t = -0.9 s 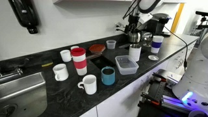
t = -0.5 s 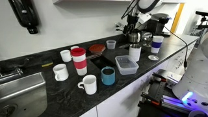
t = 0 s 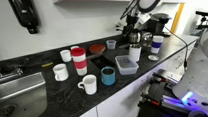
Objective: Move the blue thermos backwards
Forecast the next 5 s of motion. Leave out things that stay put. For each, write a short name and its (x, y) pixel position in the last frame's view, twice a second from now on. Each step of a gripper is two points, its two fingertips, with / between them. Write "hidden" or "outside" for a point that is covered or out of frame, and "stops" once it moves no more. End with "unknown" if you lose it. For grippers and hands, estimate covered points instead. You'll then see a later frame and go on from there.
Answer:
blue mug: (108, 76) (108, 76) (108, 76) (108, 76) (108, 76) (108, 76) (108, 76) (108, 76) (108, 76) (108, 75) (105, 65)
robot gripper: (124, 36)/(129, 34) (122, 38)/(127, 36) (120, 42)/(125, 38) (119, 45)/(123, 41) (117, 55)/(120, 48) (115, 61)/(118, 53) (112, 64)/(114, 56) (110, 71)/(111, 63) (110, 72)/(110, 67) (109, 70)/(109, 68) (106, 59)/(107, 58)

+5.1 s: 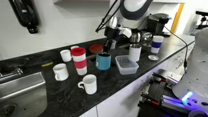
blue mug: (103, 61) (108, 43) (112, 39) (113, 40) (115, 43) (116, 46) (117, 48) (116, 51) (115, 53) stops
robot gripper: (105, 55)/(106, 54) (110, 38)/(111, 37) (114, 34)/(115, 33) (115, 36)/(117, 35) (117, 39)/(118, 39) (118, 42)/(119, 42) (118, 45)/(120, 45) (118, 47)/(119, 47) (117, 49)/(119, 49) (114, 49)/(120, 49) (113, 44)/(122, 45)

